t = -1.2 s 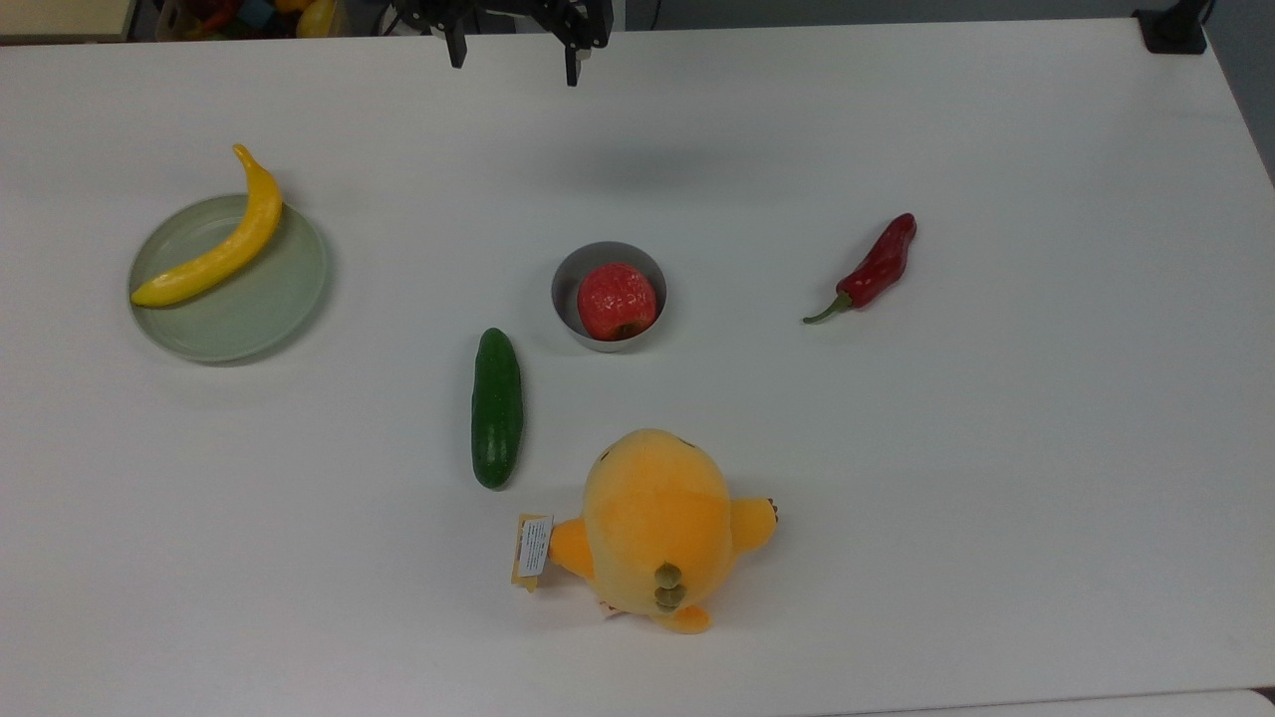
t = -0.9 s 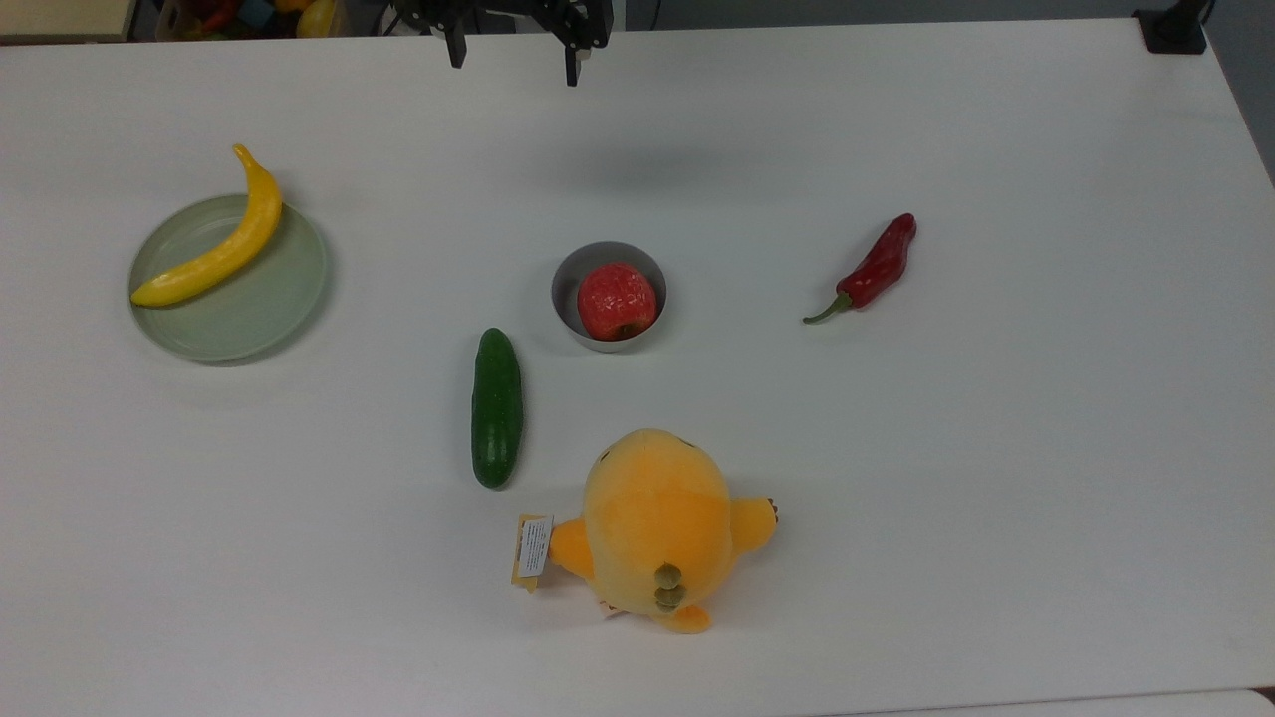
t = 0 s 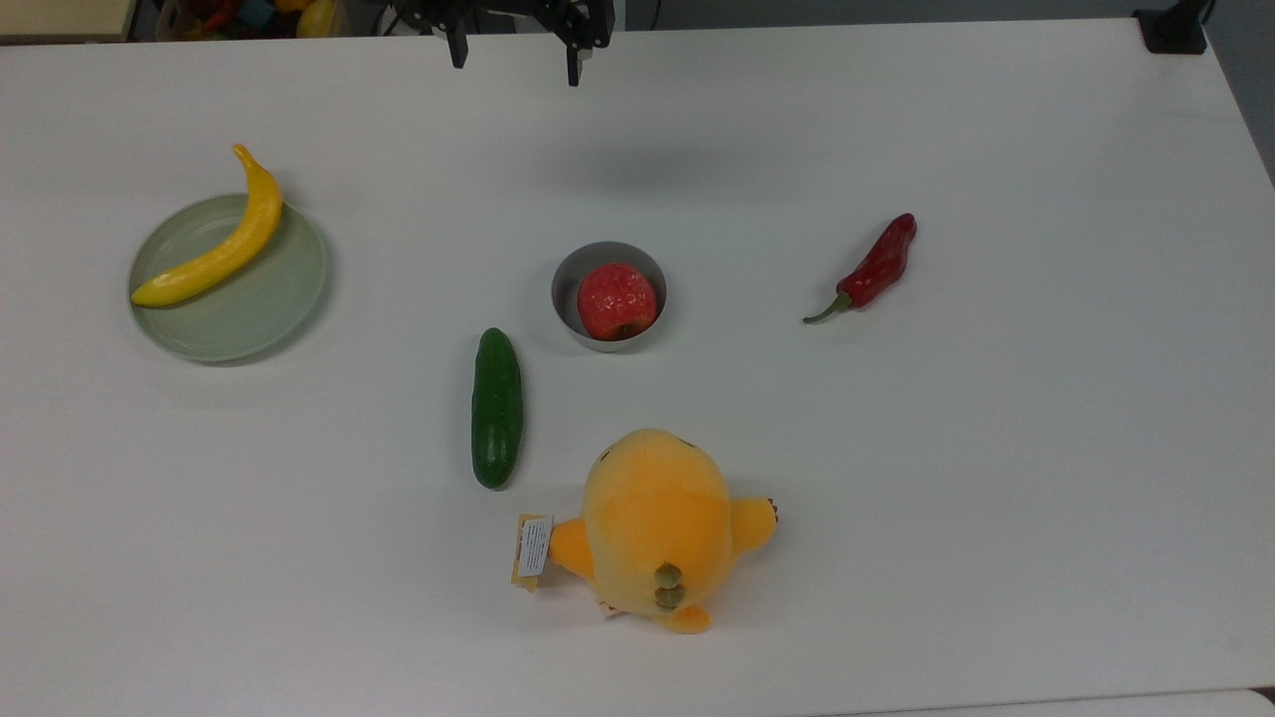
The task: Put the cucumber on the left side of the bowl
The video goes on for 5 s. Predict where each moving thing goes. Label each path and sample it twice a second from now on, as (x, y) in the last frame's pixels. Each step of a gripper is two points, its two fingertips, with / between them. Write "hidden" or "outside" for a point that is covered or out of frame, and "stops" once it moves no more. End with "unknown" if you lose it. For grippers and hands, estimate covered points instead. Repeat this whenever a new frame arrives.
green cucumber: (496, 408) (496, 408) (496, 408) (496, 408) (496, 408) (494, 409) (488, 410) (482, 400) (502, 351) (631, 289) (699, 270)
black two-finger gripper: (458, 66)/(574, 84) (496, 105)/(608, 123) (441, 192)/(553, 202) (409, 273)/(518, 278) (418, 340)/(522, 341) (436, 389)/(526, 387) (458, 414)/(516, 412) (452, 406)/(511, 404) (470, 357)/(533, 359) (600, 290)/(660, 293) (669, 270)/(727, 273)

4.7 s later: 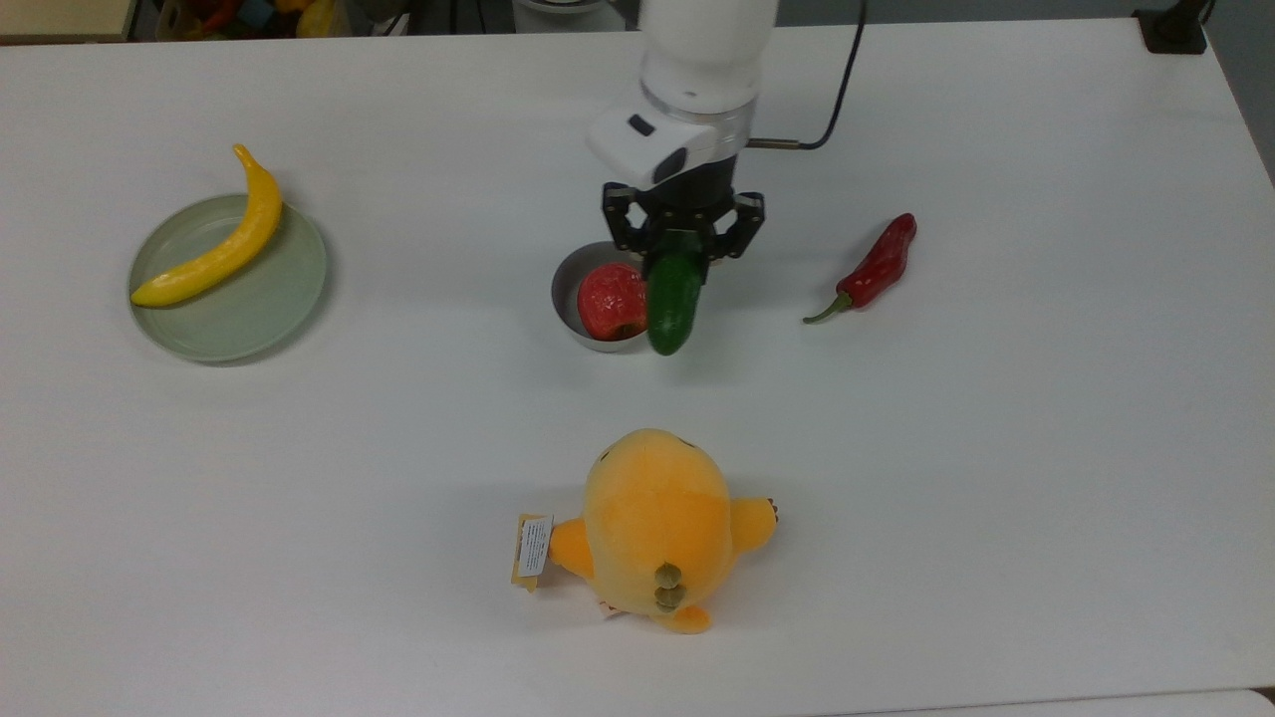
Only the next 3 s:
green cucumber: (675, 277) (710, 267) (707, 285) stops
black two-finger gripper: (645, 277)/(705, 281) (681, 267)/(738, 269) (660, 265)/(730, 268) (613, 211)/(703, 218) (527, 124)/(640, 137) (476, 69)/(596, 77) (469, 67)/(590, 68)

